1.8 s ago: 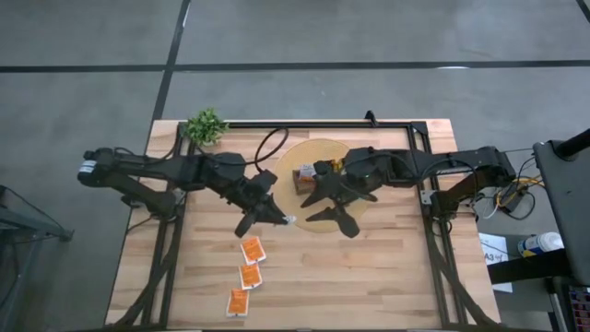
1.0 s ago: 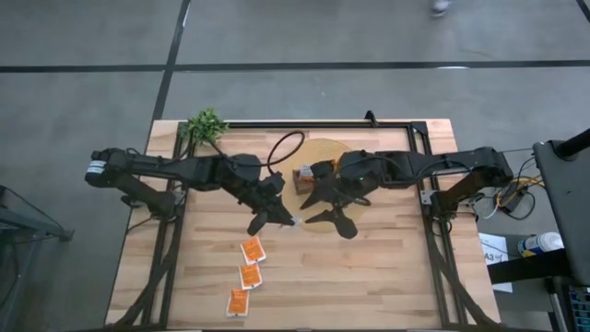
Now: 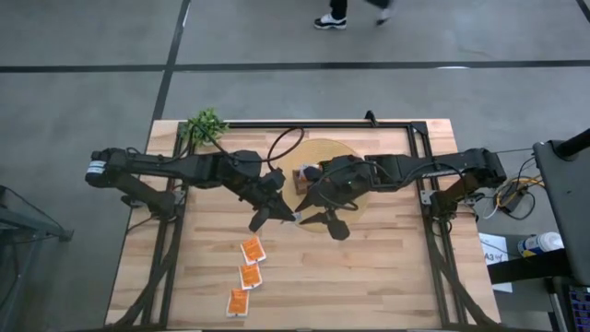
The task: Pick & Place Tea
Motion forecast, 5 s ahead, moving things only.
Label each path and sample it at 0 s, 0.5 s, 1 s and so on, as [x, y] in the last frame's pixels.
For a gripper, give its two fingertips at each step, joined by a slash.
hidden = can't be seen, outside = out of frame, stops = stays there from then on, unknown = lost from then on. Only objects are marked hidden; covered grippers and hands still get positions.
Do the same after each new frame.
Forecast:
orange and white tea packet: [296, 218] [296, 218] [297, 219] [301, 213] [309, 186] [308, 176] [306, 175] stops
robot's left gripper: [295, 217]/[295, 217] [295, 216]/[295, 216] [296, 214]/[295, 218] [288, 216]/[286, 227] [276, 201]/[271, 215] [273, 193]/[269, 208] stops
robot's right gripper: [301, 223]/[297, 213] [298, 219]/[297, 217] [300, 219]/[300, 219] [307, 210]/[307, 210] [311, 185]/[311, 185] [311, 175]/[311, 175] [307, 173]/[307, 173] [309, 168]/[309, 168] [308, 170]/[308, 170] [308, 172]/[308, 172] [309, 170]/[309, 166]

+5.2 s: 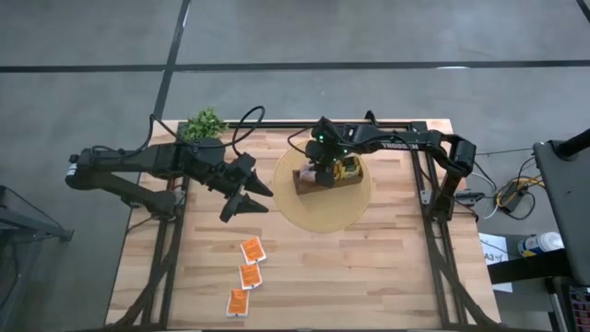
robot's right gripper: [309, 170]/[309, 164] [311, 180]/[311, 179] [313, 178]/[313, 178] [310, 172]/[310, 172] [308, 181]/[308, 181] [311, 177]/[311, 177] [309, 172]/[309, 172] [309, 171]/[309, 171] [308, 163]/[308, 163] [307, 158]/[307, 158] [317, 178]/[317, 177]

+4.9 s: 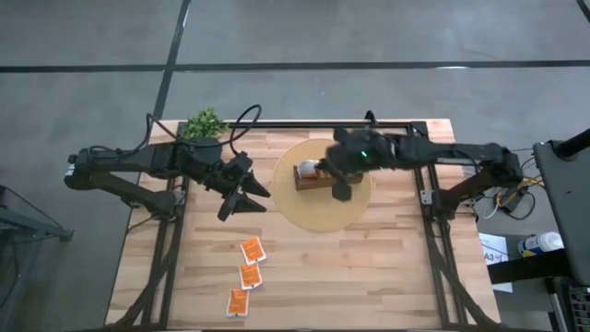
orange and white tea packet: [253, 250] [253, 250] [253, 250] [253, 250] [253, 250] [253, 250] [254, 250] [257, 249] [261, 246] [272, 227] [293, 196]
robot's left gripper: [269, 194]/[266, 208] [259, 217]/[257, 231] [250, 244]/[248, 260] [252, 251]/[246, 266] [251, 246]/[243, 259] [253, 249]/[244, 261] [256, 254]/[246, 264] [255, 253]/[250, 258] [256, 254]/[256, 254] [271, 231]/[271, 231] [291, 190]/[291, 190]
robot's right gripper: [315, 168]/[315, 168] [322, 199]/[322, 199] [323, 199]/[323, 199] [327, 204]/[327, 204] [336, 202]/[336, 202] stops

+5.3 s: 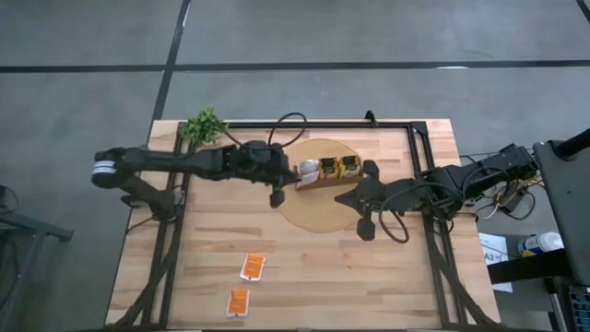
robot's left gripper: [301, 179]/[301, 179] [302, 167]/[302, 167] [303, 169]/[303, 169] [301, 168]/[301, 168] [299, 160]/[300, 163] [302, 158]/[304, 163] [288, 164]/[289, 170] [275, 178]/[276, 184] [273, 187]/[273, 194] [261, 180]/[260, 188] [255, 176]/[254, 184]
robot's right gripper: [336, 199]/[336, 199] [335, 199]/[335, 199] [335, 199]/[335, 199] [335, 199]/[335, 199] [335, 199]/[335, 198] [335, 199]/[335, 199] [335, 199]/[335, 199] [334, 191]/[334, 191] [323, 181]/[323, 181] [312, 179]/[312, 179] [311, 176]/[311, 176]

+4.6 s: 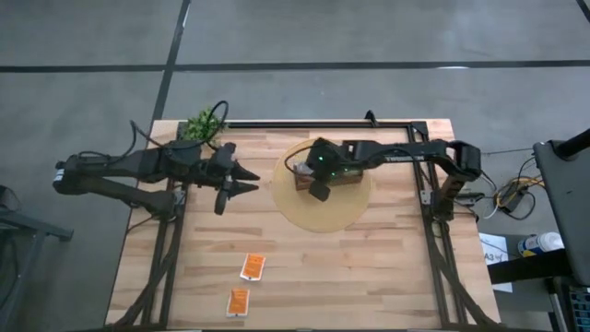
robot's left gripper: [259, 178]/[259, 186] [255, 176]/[254, 184] [254, 176]/[254, 184] [254, 175]/[254, 183] [254, 174]/[254, 182] [255, 174]/[254, 181] [254, 173]/[254, 181] [250, 194]/[248, 201] [247, 234]/[243, 242] [239, 269]/[235, 277] [236, 278]/[233, 285]
robot's right gripper: [311, 177]/[311, 177] [311, 177]/[311, 177] [313, 171]/[313, 171] [310, 172]/[310, 172] [312, 171]/[312, 171] [312, 165]/[312, 165] [308, 161]/[308, 161] [326, 159]/[326, 159] [337, 171]/[337, 171] [333, 179]/[333, 179] [334, 177]/[334, 177]

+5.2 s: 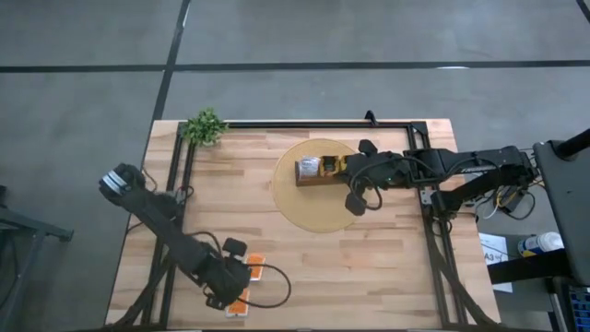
orange and white tea packet: [253, 267] [253, 267] [253, 265] [252, 263] [258, 251] [270, 224] [287, 188] [298, 173] [303, 169] [309, 166] [308, 166]
robot's left gripper: [240, 275]/[238, 283] [243, 275]/[240, 282] [247, 273]/[244, 280] [244, 275]/[244, 275] [245, 268]/[245, 268] [261, 225]/[261, 225] [281, 185]/[281, 185] [294, 172]/[294, 172] [305, 166]/[305, 166] [304, 167]/[304, 167] [300, 162]/[300, 162]
robot's right gripper: [334, 176]/[334, 176] [334, 176]/[334, 176] [335, 177]/[335, 177] [335, 177]/[335, 177] [335, 177]/[335, 177] [335, 178]/[335, 178] [346, 171]/[346, 171] [352, 166]/[352, 165] stops

